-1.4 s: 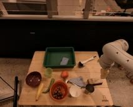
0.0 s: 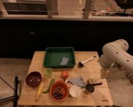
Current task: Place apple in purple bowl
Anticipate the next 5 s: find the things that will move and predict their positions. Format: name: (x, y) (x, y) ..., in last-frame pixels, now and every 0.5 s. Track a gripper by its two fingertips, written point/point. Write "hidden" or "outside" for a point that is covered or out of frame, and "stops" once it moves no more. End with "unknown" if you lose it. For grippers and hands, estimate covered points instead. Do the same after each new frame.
robot's right gripper: (102, 77)/(99, 62) (96, 78)/(92, 63) (93, 79)/(88, 64) (89, 79)/(83, 65) (86, 78)/(78, 65) (82, 78)/(74, 66) (79, 78)/(70, 66) (77, 78)/(68, 67) (76, 79)/(67, 67) (75, 79)/(67, 68) (74, 79)/(67, 68)

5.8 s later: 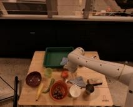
red apple: (65, 75) (65, 75) (65, 75) (65, 75) (65, 75) (65, 75) (64, 75) (62, 75) (60, 75) (58, 75) (56, 75)
robot's right gripper: (73, 78)/(65, 68) (73, 78)/(62, 69) (72, 77)/(61, 69) (72, 77)/(61, 70) (70, 77)/(59, 71) (67, 76)/(62, 74) (65, 74)/(64, 74) (66, 73)/(65, 73) (66, 72)/(65, 71) (61, 75)/(60, 74) (57, 75)/(56, 75)

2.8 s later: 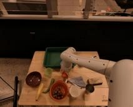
red apple: (65, 75) (63, 75) (61, 75) (59, 75) (56, 75) (54, 75) (52, 75) (50, 75) (48, 75) (46, 75) (44, 75)
robot's right gripper: (65, 75)/(64, 74) (66, 74)/(65, 74) (66, 73)/(66, 72) (63, 73)/(62, 73) (60, 74)/(59, 74) (56, 75)/(55, 75) (52, 75)/(51, 75) (50, 75)/(49, 75) (47, 75)/(46, 75) (46, 75)/(45, 75) (45, 75)/(44, 75)

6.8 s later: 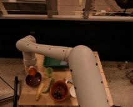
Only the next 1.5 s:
red apple: (32, 71) (33, 74) (33, 78) (34, 80)
robot's right gripper: (34, 72)/(30, 73) (39, 72)/(25, 76) (39, 72)/(23, 76) (40, 71)/(23, 75)

